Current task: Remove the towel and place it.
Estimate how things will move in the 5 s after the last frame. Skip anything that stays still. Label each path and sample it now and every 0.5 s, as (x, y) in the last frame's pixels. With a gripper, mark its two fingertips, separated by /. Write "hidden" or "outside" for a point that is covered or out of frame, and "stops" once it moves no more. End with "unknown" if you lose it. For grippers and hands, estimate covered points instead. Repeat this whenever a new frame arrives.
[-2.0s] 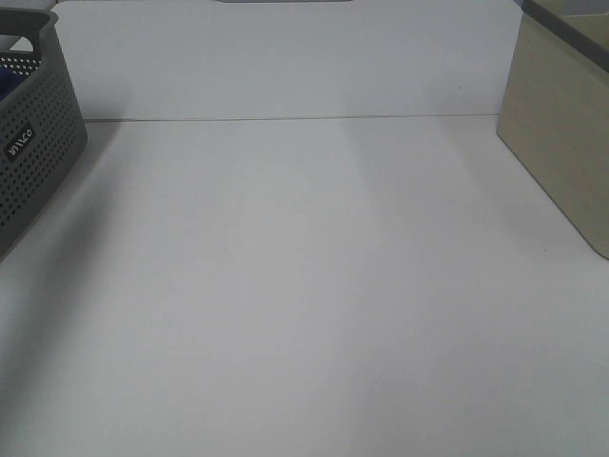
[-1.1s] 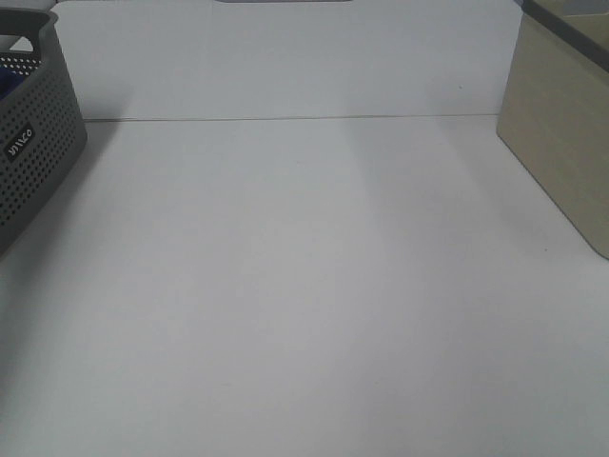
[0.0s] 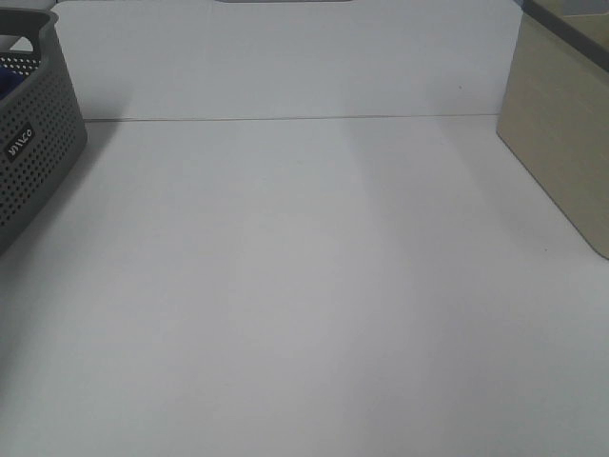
blue towel: (9, 83) (9, 83) (9, 83) (9, 82) (13, 80) (44, 77) (75, 73) (100, 75) (116, 89) (132, 102) (135, 112)
right gripper: outside outside outside outside outside outside outside (472, 136)/(435, 186) (366, 109)/(343, 158) (260, 83)/(250, 130) (216, 116)/(211, 158)

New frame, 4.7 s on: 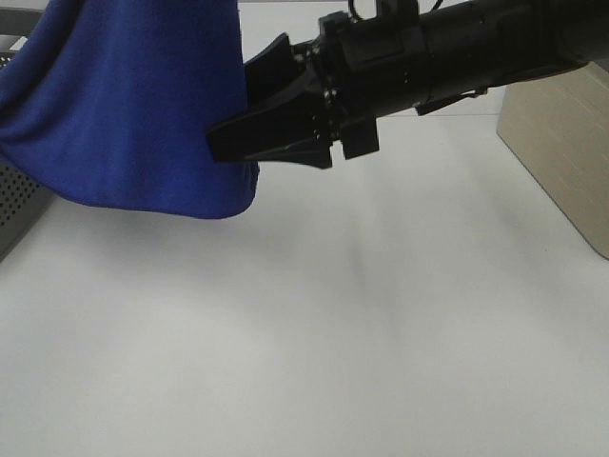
blue towel: (131, 109) (138, 115) (145, 120) (146, 120) (167, 78) (210, 73) (260, 81) (311, 89) (265, 87) (247, 81) (251, 76)
right gripper: (215, 91)/(208, 144) (216, 138)/(213, 170) (217, 179)/(219, 192) (220, 181)/(223, 191) (299, 83)/(306, 94) outside outside outside outside outside outside

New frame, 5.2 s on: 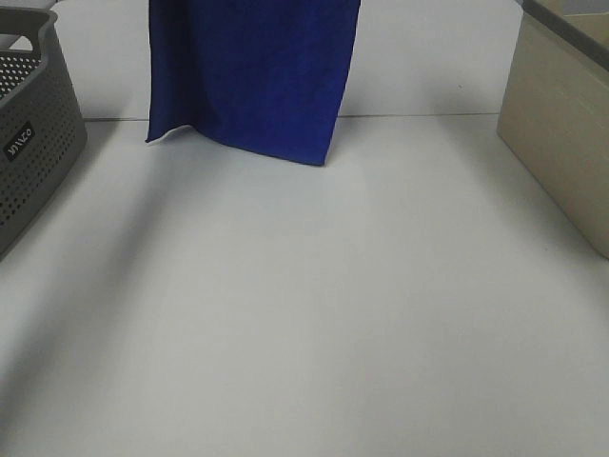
blue towel: (251, 74) (281, 73) (288, 77) (297, 81) (311, 79) (301, 89) (266, 94) (255, 107) (278, 151) (282, 237) (294, 310)
right gripper: outside outside outside outside outside outside outside outside (495, 97)/(506, 114) (516, 265)/(529, 284) (533, 388)/(549, 410)

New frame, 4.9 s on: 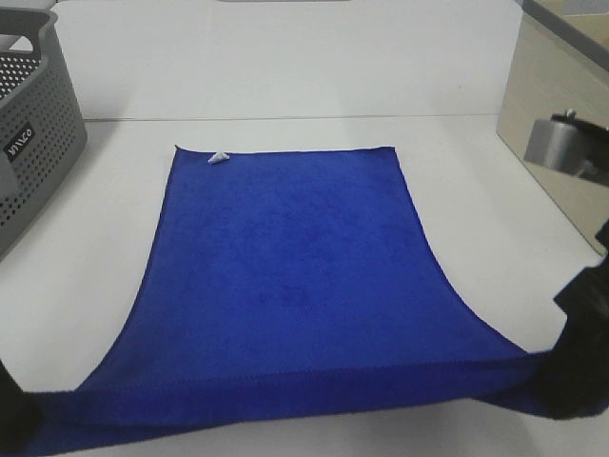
blue towel: (285, 303) (311, 323) stops
left gripper: (27, 436)/(39, 417) outside outside outside outside outside outside outside (129, 259)/(187, 278) (129, 219)/(182, 231) (128, 153)/(173, 153)
right gripper: (533, 388)/(549, 410) outside outside outside outside outside outside (471, 452)/(537, 450) (461, 303)/(525, 308) (444, 177)/(500, 187) (424, 116)/(471, 129)

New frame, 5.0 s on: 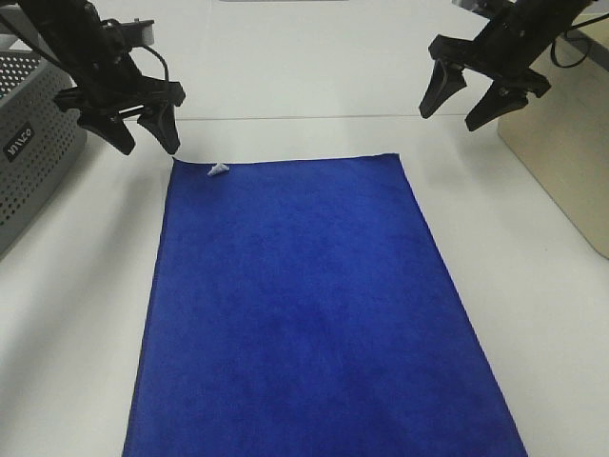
blue towel: (308, 322) (308, 322) (308, 322) (308, 322) (308, 322) (308, 322) (305, 319) (305, 305) (304, 296) stops
left gripper: (128, 153)/(173, 153) (149, 163)/(191, 162) (156, 180)/(196, 178) (163, 177)/(203, 177) (184, 178)/(219, 181) (199, 181)/(206, 181) (202, 173)/(208, 171) (218, 132)/(226, 128) (230, 109)/(238, 104) (234, 114)/(241, 109) (237, 119)/(244, 113)
right gripper: (424, 116)/(471, 129) (406, 145)/(449, 155) (386, 166)/(427, 172) (381, 165)/(421, 169) (365, 169)/(398, 171) (373, 172)/(380, 170) (377, 164)/(383, 162) (375, 124)/(380, 127) (374, 102)/(379, 107) stops

